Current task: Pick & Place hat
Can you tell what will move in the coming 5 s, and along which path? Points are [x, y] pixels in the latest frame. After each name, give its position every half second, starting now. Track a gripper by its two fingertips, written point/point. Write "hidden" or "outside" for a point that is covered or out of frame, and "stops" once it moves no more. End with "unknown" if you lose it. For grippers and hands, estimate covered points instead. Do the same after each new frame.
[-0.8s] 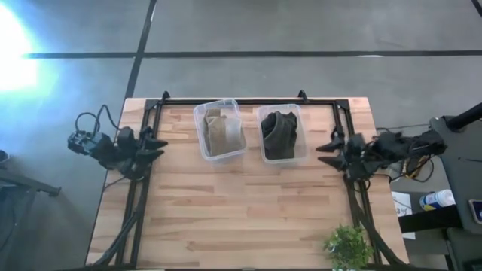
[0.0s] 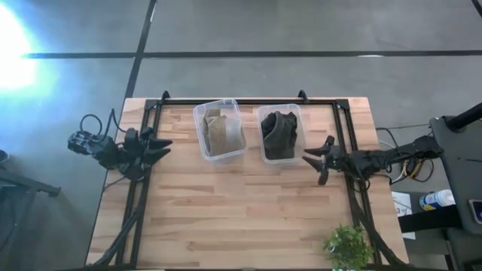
robot's left gripper: [172, 144]/[171, 151] [179, 146]/[179, 152] [178, 133]/[182, 138] [180, 137]/[184, 142] [180, 137]/[184, 142] [185, 145]/[186, 152] [189, 160]/[188, 169] stops
robot's right gripper: [302, 157]/[303, 151] [308, 144]/[310, 139] [310, 136]/[312, 131] stops

